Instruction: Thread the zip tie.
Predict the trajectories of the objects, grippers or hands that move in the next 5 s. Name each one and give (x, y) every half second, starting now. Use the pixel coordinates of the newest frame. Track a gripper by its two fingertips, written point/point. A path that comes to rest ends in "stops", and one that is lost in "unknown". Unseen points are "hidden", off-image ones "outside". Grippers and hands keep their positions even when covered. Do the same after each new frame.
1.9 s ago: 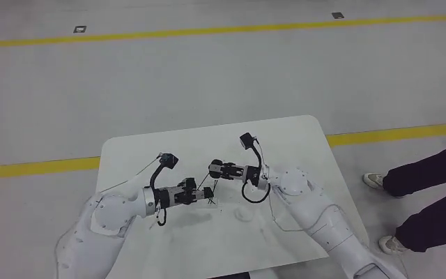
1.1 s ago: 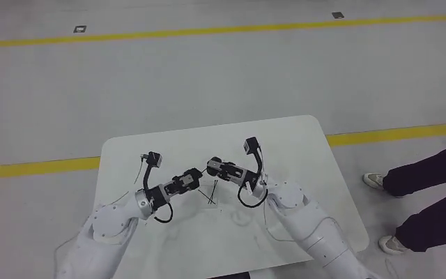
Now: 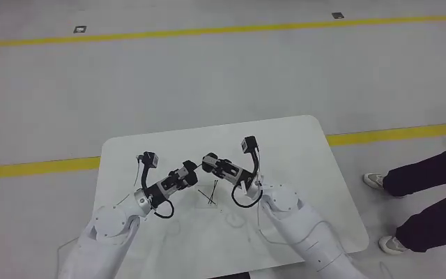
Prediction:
black zip tie: (195, 169) (192, 171) (192, 172) (192, 172) (192, 172) (192, 172) (190, 173) (190, 174) (193, 177) (185, 177) (177, 177)
left gripper: (194, 165)/(195, 176) (197, 165)/(197, 175) (197, 166)/(198, 174) (196, 167)/(197, 174) (195, 167)/(197, 173) (195, 167)/(197, 173) (194, 168)/(196, 173) (193, 169)/(195, 174) (199, 173)/(200, 177) (190, 173)/(191, 176) (182, 172)/(183, 175)
right gripper: (204, 158)/(204, 164) (202, 160)/(202, 166) (201, 161)/(201, 166) (201, 161)/(201, 166) (200, 162)/(201, 166) (199, 163)/(200, 167) (209, 159)/(212, 169) (217, 157)/(222, 171) (217, 159)/(222, 173) (217, 159)/(222, 174) (211, 164)/(220, 176)

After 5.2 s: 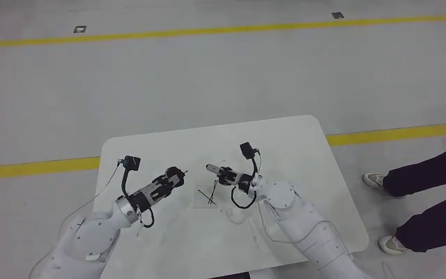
black zip tie: (176, 178) (167, 179) (165, 179) (156, 179) stops
left gripper: (181, 173)/(182, 176) (172, 175)/(174, 178) (170, 175)/(172, 178) (161, 175)/(162, 178) stops
right gripper: (207, 167)/(219, 178) (205, 172)/(220, 180) (192, 178)/(207, 183) (192, 179)/(206, 184) (191, 181)/(205, 185) (191, 182)/(204, 186) (191, 183)/(203, 187) (191, 183)/(203, 187) (190, 184)/(203, 188) (187, 190)/(199, 193) (184, 195)/(197, 197)

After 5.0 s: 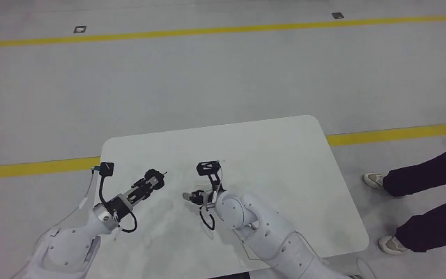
clear plastic box: (206, 197) (211, 194) (215, 193) (215, 193) (217, 193) (217, 193) (216, 194) (214, 195) stops
right gripper: (184, 195)/(197, 197) (191, 194)/(203, 197) (198, 193)/(209, 196) (198, 192)/(209, 195) (206, 191)/(216, 194) (208, 192)/(220, 193) (205, 192)/(218, 193) (203, 193)/(215, 194) stops

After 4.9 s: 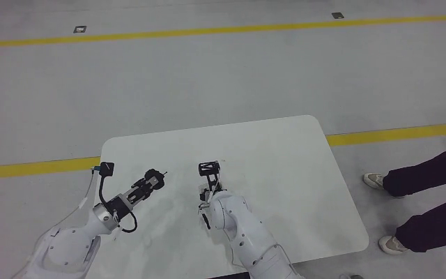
black zip tie: (155, 179) (155, 179) (155, 179) (155, 179) (155, 179) (155, 179) (155, 179) (155, 179) (155, 179) (165, 183) (172, 183)
black zip tie: hidden hidden hidden hidden hidden hidden (216, 186) (219, 178) (218, 176) (226, 167) (225, 164)
left gripper: (160, 175)/(162, 178) (160, 175)/(162, 178) (160, 175)/(162, 178) (160, 175)/(162, 178) (160, 175)/(162, 178) (160, 175)/(162, 178) (160, 175)/(162, 178) (160, 175)/(162, 178) (160, 175)/(162, 178) (170, 178)/(172, 181) (178, 179)/(179, 181)
right gripper: (201, 194)/(214, 195) (202, 194)/(214, 195) (202, 194)/(213, 195) (205, 193)/(213, 195) (208, 193)/(211, 195) (210, 191)/(212, 193) (215, 184)/(216, 187) (217, 175)/(218, 179) (216, 173)/(217, 177) (223, 163)/(223, 168) (222, 160)/(222, 164)

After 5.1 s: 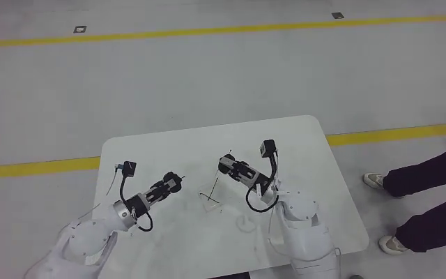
black zip tie: (173, 183) (180, 188) (181, 189) (183, 190) (185, 191) (187, 192) stops
black zip tie: (224, 163) (226, 159) (223, 161) (219, 163) (215, 166) (212, 168) (209, 170) (208, 172) stops
left gripper: (179, 179)/(180, 181) (187, 185)/(187, 188) (188, 185)/(189, 188) (190, 186)/(190, 189) (191, 188)/(191, 191) (193, 190)/(193, 192) stops
right gripper: (221, 160)/(221, 164) (224, 154)/(224, 159) (220, 157)/(220, 162) (216, 160)/(217, 164) (212, 163)/(213, 166) (209, 164)/(210, 168) (206, 167)/(206, 170) stops

